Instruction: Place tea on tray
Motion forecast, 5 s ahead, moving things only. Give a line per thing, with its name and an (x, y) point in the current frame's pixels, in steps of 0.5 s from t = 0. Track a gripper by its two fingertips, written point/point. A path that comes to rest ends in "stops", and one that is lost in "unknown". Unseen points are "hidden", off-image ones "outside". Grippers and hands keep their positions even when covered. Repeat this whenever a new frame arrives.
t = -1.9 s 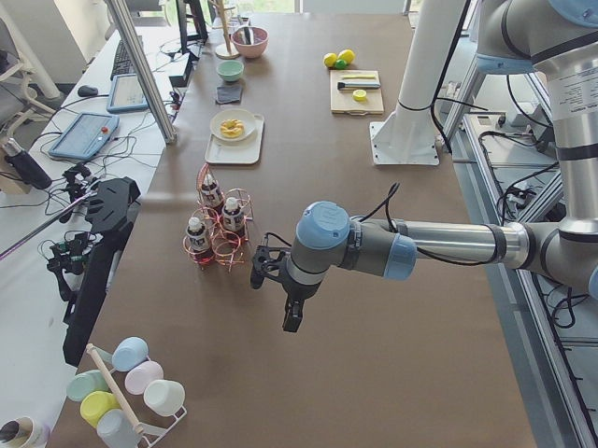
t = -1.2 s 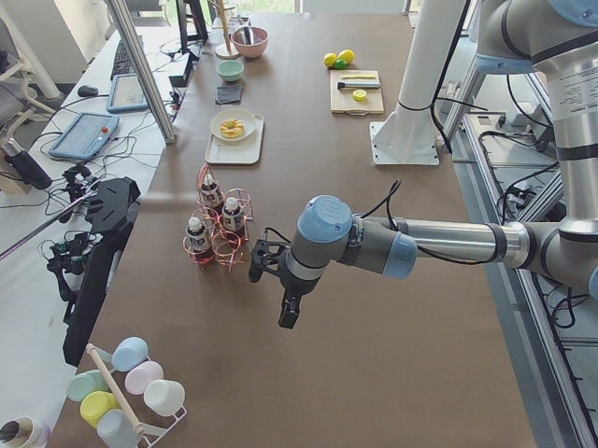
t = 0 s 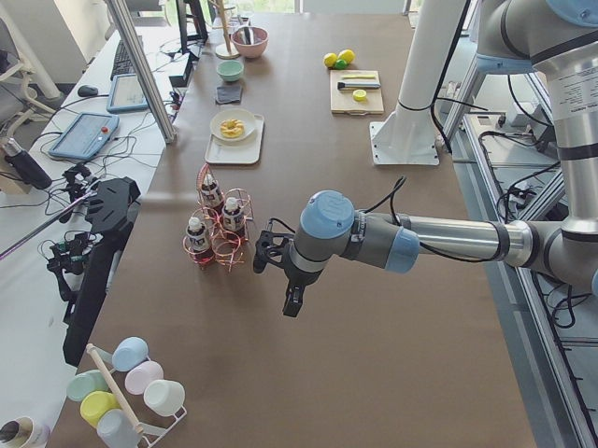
robot's left gripper: (287, 310)/(294, 277) (289, 312)/(295, 278) (290, 313)/(296, 279) (294, 314)/(299, 281) (300, 316)/(304, 282) (304, 320)/(308, 285) (302, 318)/(306, 283) (275, 283)/(282, 252) (251, 235)/(260, 209) (240, 209)/(246, 185) (232, 207)/(239, 186)

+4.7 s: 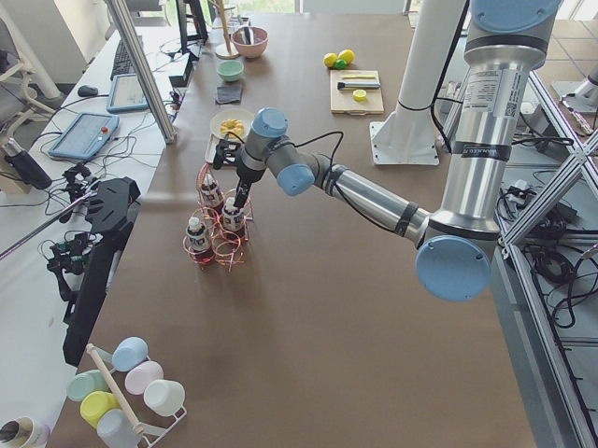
tea bottle with white cap: (234, 220) (234, 220) (234, 220) (231, 219) (229, 217) (241, 183) (254, 148) (266, 125) (280, 122) (291, 120) (292, 122)
robot's left gripper: (236, 206)/(243, 184) (231, 209)/(239, 188) (231, 212)/(238, 192) (230, 210)/(234, 200) (224, 203)/(227, 195) (223, 171)/(226, 163) (236, 122)/(238, 116) (268, 98)/(269, 93) (287, 98)/(288, 93) (289, 103)/(291, 98) (290, 104)/(292, 99)

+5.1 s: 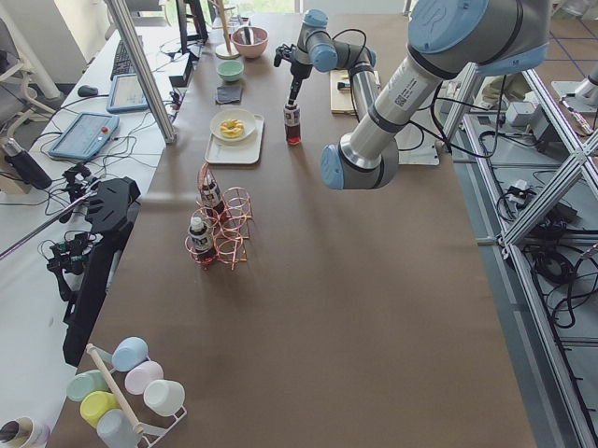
robot's left gripper: (290, 105)/(292, 100) (291, 108)/(292, 103) (292, 105)/(296, 91) (277, 113)/(283, 98) (256, 143)/(267, 125) (242, 190)/(257, 170) (236, 209)/(253, 188) (237, 217)/(255, 195) (238, 216)/(255, 195) (238, 216)/(255, 194) (240, 225)/(257, 202)
robot's right gripper: (306, 1)/outside (306, 1)/outside (305, 1)/outside (292, 3)/outside (283, 9)/(282, 4) (279, 42)/(281, 35) (287, 81)/(289, 73) (292, 100)/(293, 91) (293, 107)/(293, 98) (291, 107)/(292, 103) (269, 97)/(270, 93)

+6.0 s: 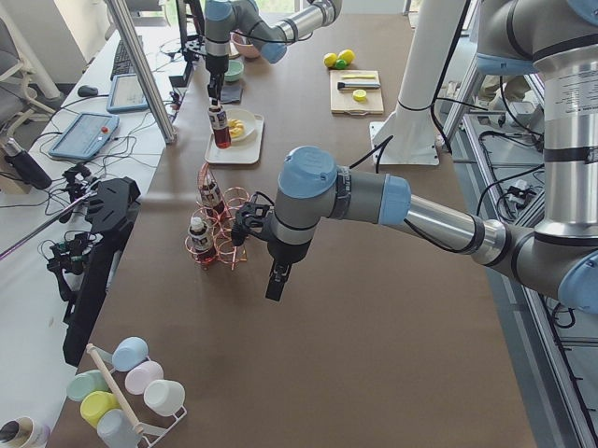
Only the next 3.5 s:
tea bottle with white cap: (220, 125) (223, 128) (227, 131) stops
robot's left gripper: (273, 296)/(284, 262) (267, 295)/(279, 261) (260, 291)/(272, 258) (262, 292)/(274, 259) (265, 288)/(276, 254) (264, 286)/(274, 252) (261, 285)/(272, 251) (262, 294)/(274, 260)
robot's right gripper: (215, 107)/(217, 102) (218, 114)/(220, 109) (221, 117)/(223, 112) (219, 110)/(224, 98) (240, 71)/(242, 61) (266, 28)/(266, 20) (281, 3)/outside outside

